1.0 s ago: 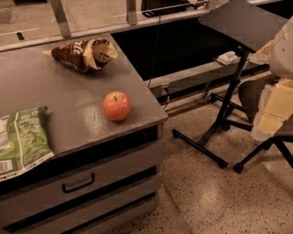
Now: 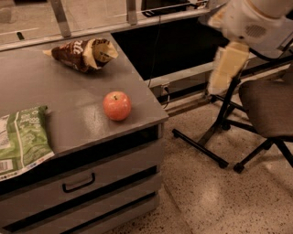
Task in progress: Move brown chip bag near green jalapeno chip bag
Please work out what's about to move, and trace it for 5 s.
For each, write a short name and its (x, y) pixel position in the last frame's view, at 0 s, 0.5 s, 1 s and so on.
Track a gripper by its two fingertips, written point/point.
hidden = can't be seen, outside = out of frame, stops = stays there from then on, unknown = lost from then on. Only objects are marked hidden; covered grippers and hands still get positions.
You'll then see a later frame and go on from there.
brown chip bag: (82, 55) (82, 55) (82, 55) (82, 55) (82, 55) (79, 56) (78, 57) (77, 58) (68, 65) (54, 70) (41, 71)
robot gripper: (214, 92)/(210, 23) (170, 70)/(169, 12) (125, 49)/(129, 1) (107, 59)/(115, 14) (95, 69)/(98, 33) (91, 69)/(93, 45) (91, 61)/(89, 53) (87, 52)/(86, 45) (78, 52)/(78, 44) (65, 56)/(64, 47) (49, 54)/(49, 45)

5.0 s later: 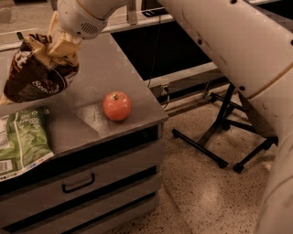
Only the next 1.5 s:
brown chip bag: (41, 71) (40, 75) (39, 79) (45, 89)
robot gripper: (49, 54)/(49, 45) (45, 56)/(44, 45) (41, 58)/(40, 46) (58, 74)/(41, 13)

